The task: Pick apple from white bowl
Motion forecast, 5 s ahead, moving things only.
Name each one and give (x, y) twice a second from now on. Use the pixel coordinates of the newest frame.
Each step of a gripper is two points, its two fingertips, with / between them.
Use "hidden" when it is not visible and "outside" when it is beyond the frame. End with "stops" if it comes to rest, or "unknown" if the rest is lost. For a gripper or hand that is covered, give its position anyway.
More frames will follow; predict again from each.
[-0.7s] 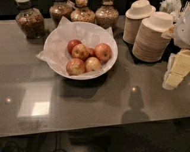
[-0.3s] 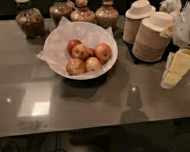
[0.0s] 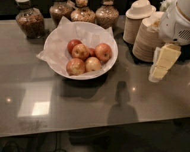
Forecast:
robot gripper with yellow fingers: (154, 81)/(148, 29) (138, 71)/(131, 24) (130, 67)/(125, 21) (127, 66)/(123, 20) (120, 62)/(118, 20) (113, 62)/(111, 24) (107, 62)/(104, 28) (105, 62)/(102, 30) (104, 61)/(101, 30) (104, 61)/(100, 32) (102, 63)/(99, 36)

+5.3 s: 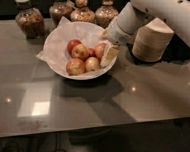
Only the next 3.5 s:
robot gripper with yellow fingers: (103, 66)/(100, 39) (103, 67)/(100, 41) (103, 65)/(100, 43) (102, 64)/(100, 44) (102, 63)/(100, 44) (103, 60)/(101, 41) (104, 60)/(101, 39) (104, 61)/(100, 39)

